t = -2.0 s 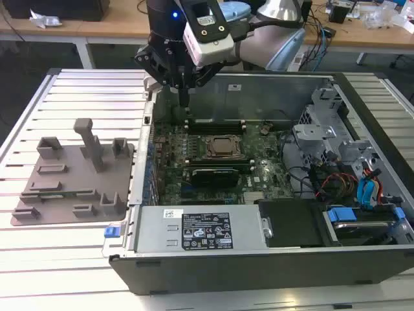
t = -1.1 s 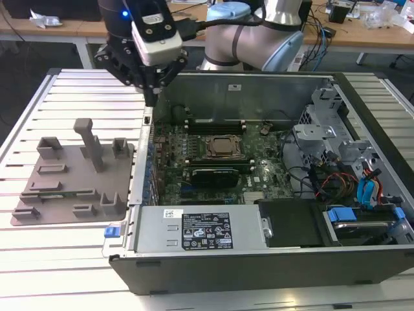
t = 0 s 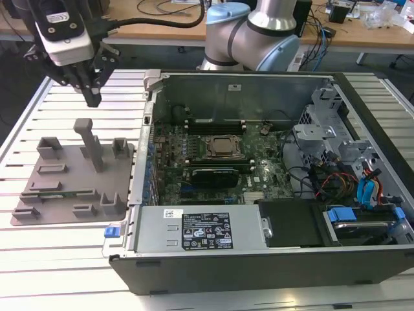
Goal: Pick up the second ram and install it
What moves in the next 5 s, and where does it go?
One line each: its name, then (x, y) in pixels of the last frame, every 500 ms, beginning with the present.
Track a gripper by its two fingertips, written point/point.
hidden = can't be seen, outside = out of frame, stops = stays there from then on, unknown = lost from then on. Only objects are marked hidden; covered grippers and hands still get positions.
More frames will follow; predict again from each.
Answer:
gripper: (95, 104)/(95, 104) (81, 104)/(81, 104) (68, 105)/(68, 105) (60, 105)/(60, 105) (46, 105)/(45, 105) (38, 106)/(38, 106) (34, 114)/(33, 114) (29, 124)/(29, 124) (27, 129)/(27, 129) stops

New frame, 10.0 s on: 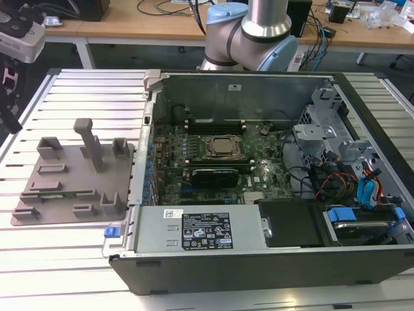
gripper: (20, 129)/(20, 129) (19, 130)/(19, 130) (18, 130)/(18, 130) (18, 130)/(17, 130) (17, 130)/(17, 131) (16, 131)/(16, 131) (17, 130)/(16, 132) (19, 126)/(13, 136) (25, 134)/(19, 144) (27, 138)/(22, 148) (29, 141)/(24, 151)

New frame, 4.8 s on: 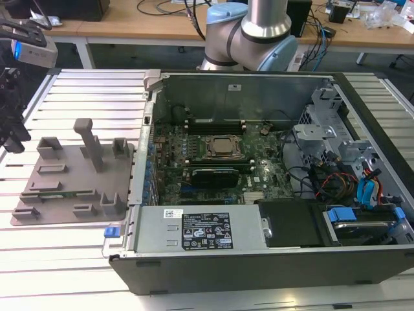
gripper: (28, 140)/(23, 150) (31, 143)/(26, 153) (33, 146)/(28, 156) (35, 150)/(31, 160) (37, 153)/(33, 163) (39, 155)/(34, 165) (40, 158)/(36, 167) (41, 159)/(37, 169) (43, 161)/(38, 171) (44, 164)/(40, 173) (45, 166)/(41, 175)

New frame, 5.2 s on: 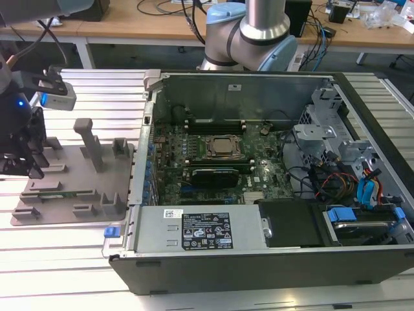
gripper: (46, 166)/(42, 176) (48, 169)/(44, 178) (48, 170)/(44, 179) (49, 171)/(45, 181) (51, 174)/(48, 184) (54, 178)/(50, 187) (55, 180)/(51, 189) (56, 181)/(53, 190) (58, 179)/(54, 188) (61, 185)/(58, 194) (64, 190)/(61, 198)

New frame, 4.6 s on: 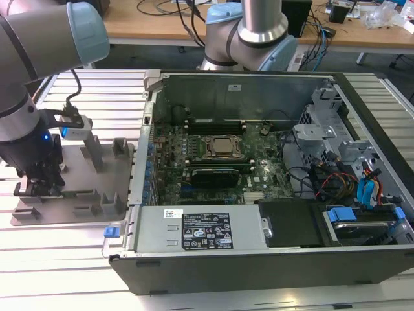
green RAM stick: (58, 194) (58, 194) (58, 194) (58, 194) (56, 193) (53, 189) (49, 184) (46, 180) (42, 175) (38, 169) (35, 163)
gripper: (62, 186)/(59, 195) (64, 190)/(61, 198) (63, 193)/(62, 195) (63, 193)/(62, 195) (63, 193)/(62, 194) (59, 188)/(58, 189) (55, 182)/(55, 184) (52, 178)/(52, 180) (49, 173)/(48, 174) (46, 168)/(45, 169) (42, 162)/(41, 164)

